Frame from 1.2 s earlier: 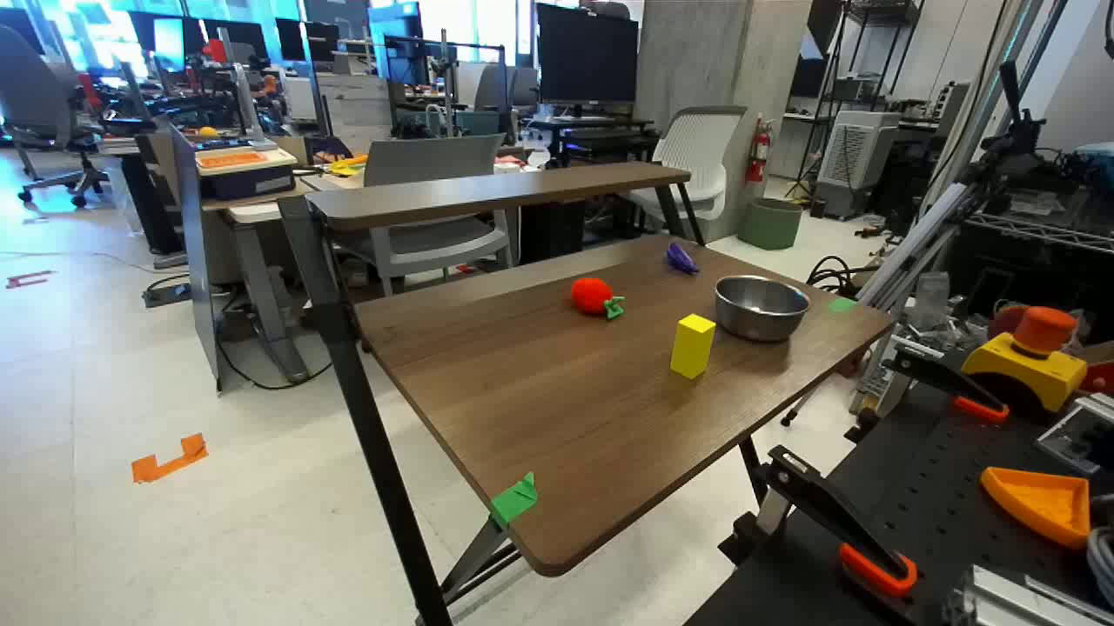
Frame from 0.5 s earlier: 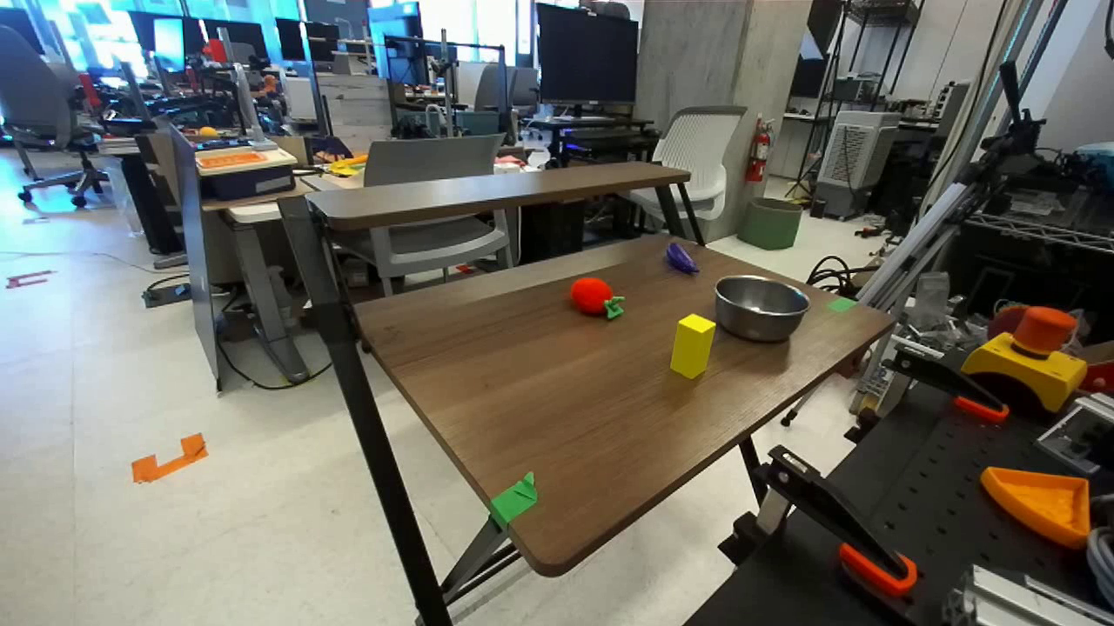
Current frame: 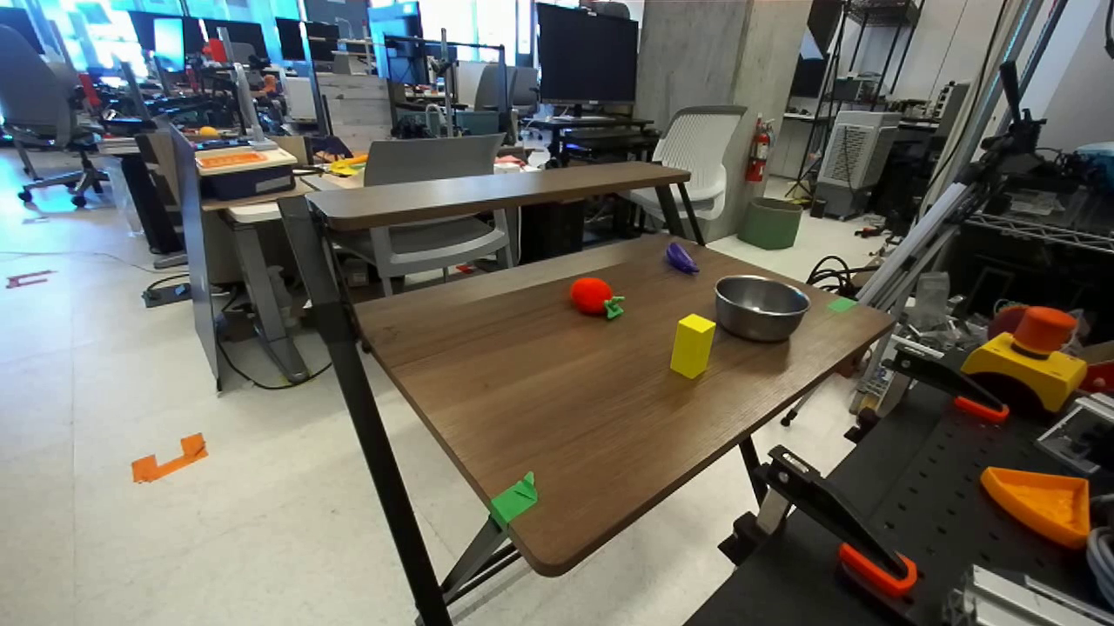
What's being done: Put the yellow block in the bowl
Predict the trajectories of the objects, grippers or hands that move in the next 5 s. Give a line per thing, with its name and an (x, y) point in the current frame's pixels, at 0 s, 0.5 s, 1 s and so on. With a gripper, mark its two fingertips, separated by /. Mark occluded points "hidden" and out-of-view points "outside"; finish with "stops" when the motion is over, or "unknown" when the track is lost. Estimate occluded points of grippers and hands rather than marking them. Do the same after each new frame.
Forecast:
yellow block: (693, 346) (693, 346) (693, 346) (693, 346) (693, 346) (693, 346) (691, 347) (694, 338) (715, 267) (741, 221) (766, 235)
gripper: outside (899, 84)/(834, 88) (793, 217)/(744, 242) (739, 273)/(693, 304) (708, 294)/(661, 322) (706, 306)/(660, 336) (709, 323)/(673, 349) (710, 346)/(693, 357) (715, 260)/(695, 267) (763, 209)/(742, 214) (779, 238)/(759, 242)

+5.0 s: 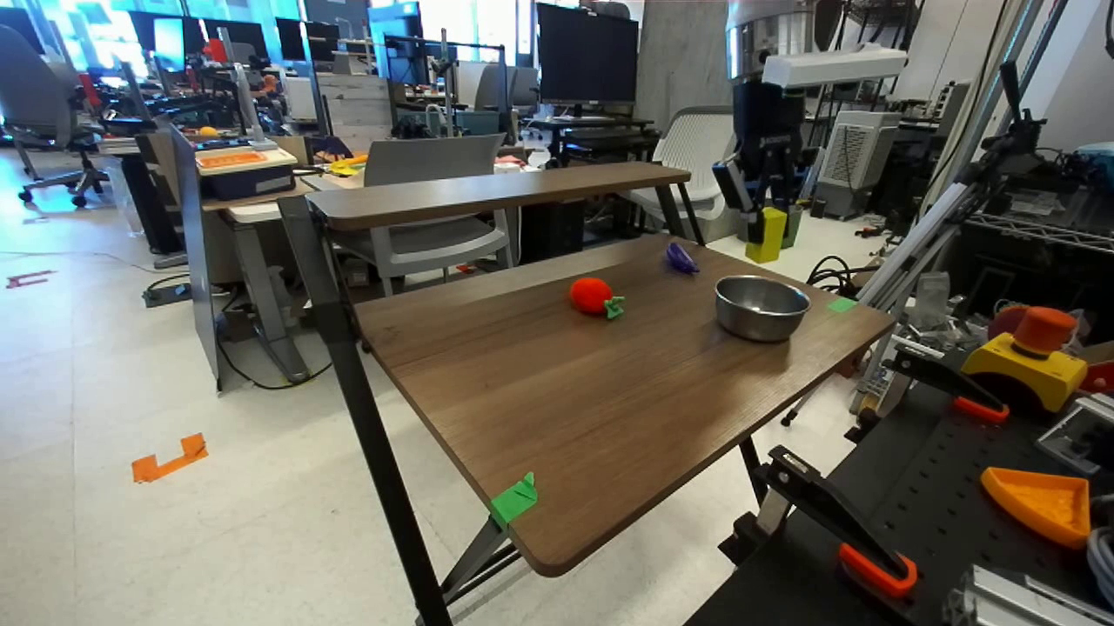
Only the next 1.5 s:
yellow block: (766, 235) (755, 275) (748, 294) (748, 301)
gripper: (779, 238)/(759, 242) (766, 278)/(746, 284) (761, 298)/(742, 304) (771, 295)/(742, 305)

